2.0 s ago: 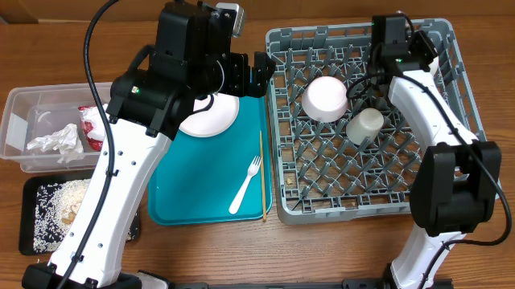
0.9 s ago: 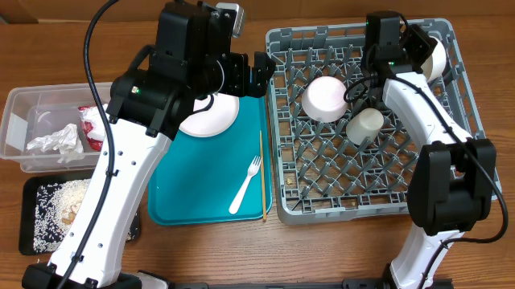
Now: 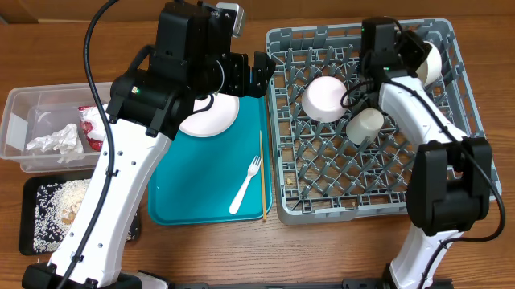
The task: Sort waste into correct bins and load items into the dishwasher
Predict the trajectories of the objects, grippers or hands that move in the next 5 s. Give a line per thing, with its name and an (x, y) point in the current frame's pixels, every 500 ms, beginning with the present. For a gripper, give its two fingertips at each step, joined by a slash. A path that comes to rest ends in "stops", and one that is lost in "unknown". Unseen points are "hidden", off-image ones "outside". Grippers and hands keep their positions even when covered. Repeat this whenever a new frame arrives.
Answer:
white bowl: (426, 63) (409, 71) (399, 82) (391, 92) (391, 92) (391, 92) (389, 92) stops
robot's left gripper: (228, 60)/(272, 66) (228, 60)/(272, 66) (228, 60)/(272, 66) (228, 60)/(272, 66) (228, 60)/(272, 66) (228, 60)/(272, 66) (228, 60)/(272, 66) (228, 60)/(272, 66) (230, 52)/(274, 58) (223, 127)/(257, 129) (231, 164)/(250, 166)
robot's right gripper: (426, 48)/(427, 48) (392, 64)/(411, 40) (358, 66)/(385, 47) (438, 62)/(438, 62) (386, 81)/(387, 81) (406, 73)/(406, 73) (399, 81)/(399, 81) (383, 84)/(384, 84) (358, 78)/(376, 86) (364, 81)/(384, 89) (366, 82)/(387, 89)

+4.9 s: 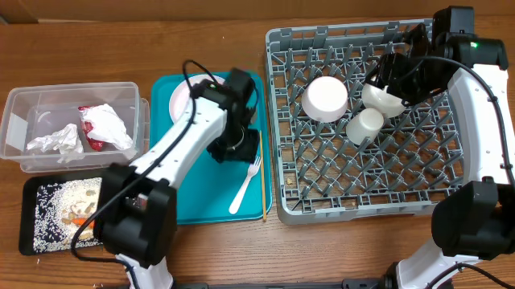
white plastic fork: (245, 185) (245, 185) (245, 185) (244, 184) (236, 170) (267, 144) (305, 132) (314, 145) (319, 155) (310, 158) (304, 159)
robot's left gripper: (232, 158)/(251, 160) (230, 180)/(246, 182) (239, 181)/(252, 183) (242, 182)/(245, 182) (226, 183)/(229, 183) (249, 131)/(252, 131) (317, 126)/(320, 126) (321, 147)/(324, 146) (317, 149)/(323, 148) (313, 131)/(321, 129) (174, 89)/(198, 79)
robot's right gripper: (366, 82)/(387, 89) (366, 82)/(387, 90) (366, 82)/(387, 90) (365, 82)/(388, 90) (365, 81)/(388, 90) (365, 81)/(388, 90) (365, 81)/(388, 90) (365, 81)/(388, 90) (365, 82)/(388, 90) (365, 82)/(388, 91) (337, 72)/(358, 75)

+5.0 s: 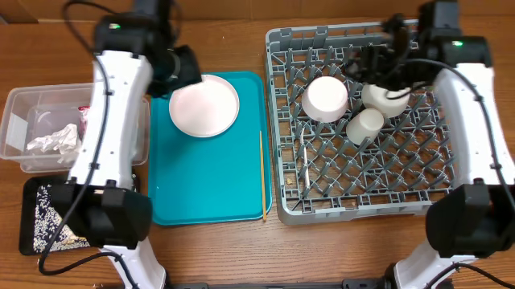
pink plate: (204, 105) (204, 105) (204, 105) (213, 94) (228, 75) (243, 56) (311, 46) (373, 43) (375, 42) (377, 42) (407, 43)
robot's left gripper: (174, 89)/(198, 79) (140, 97)/(178, 77) (123, 102)/(164, 86) stops
robot's right gripper: (337, 72)/(358, 75) (223, 80)/(245, 67) (220, 97)/(240, 87) (223, 106)/(234, 100) (228, 102)/(229, 102) (239, 62)/(239, 62) (383, 45)/(383, 45) (414, 30)/(414, 30) (428, 23)/(428, 23) (411, 12)/(412, 12) (453, 13)/(453, 13)

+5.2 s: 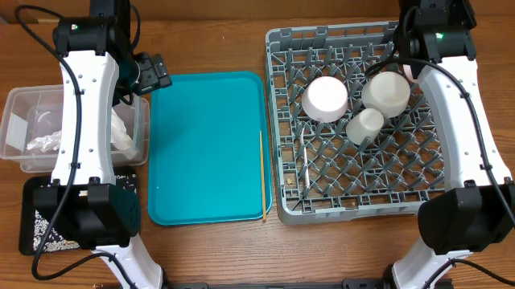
pink plate: (419, 44) (409, 46) (391, 50) (395, 54) (400, 58) stops
robot's right gripper: (461, 16)/(461, 16) (448, 19)/(449, 19) (426, 20)/(426, 20) (415, 26)/(415, 26) (410, 30)/(415, 26) (384, 25)/(391, 20) (443, 52)/(461, 58) (433, 65)/(443, 72) (432, 74)/(440, 79) (425, 71)/(433, 76) (424, 71)/(435, 78)

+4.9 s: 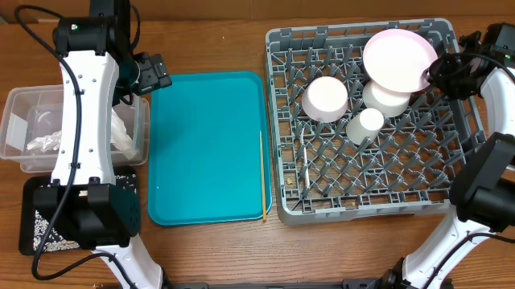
pink plate: (400, 61) (400, 61) (390, 57) (379, 53) (369, 50) (356, 50) stops
robot's right gripper: (424, 71)/(434, 77) (426, 75)/(429, 77) (471, 23)/(471, 23) (417, 15)/(417, 15) (390, 41)/(391, 41) (364, 56)/(387, 42) (345, 63)/(379, 48) (249, 127)/(265, 120) (230, 182)/(257, 173) (253, 182)/(271, 178) (252, 191)/(265, 189)

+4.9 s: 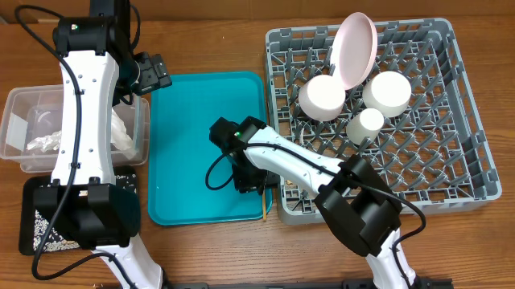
wooden chopstick: (262, 176) (249, 153) (283, 127) (346, 114) (336, 124) (314, 133) (306, 144) stops
robot's right gripper: (251, 190)/(266, 187) (259, 190)/(259, 190) (291, 120)/(291, 120) (345, 136)/(346, 136) (343, 140)/(344, 140) (317, 145)/(325, 144) (309, 146)/(333, 141) (293, 129)/(333, 123) (295, 113)/(334, 108) (342, 6)/(391, 16) (403, 62)/(455, 74)

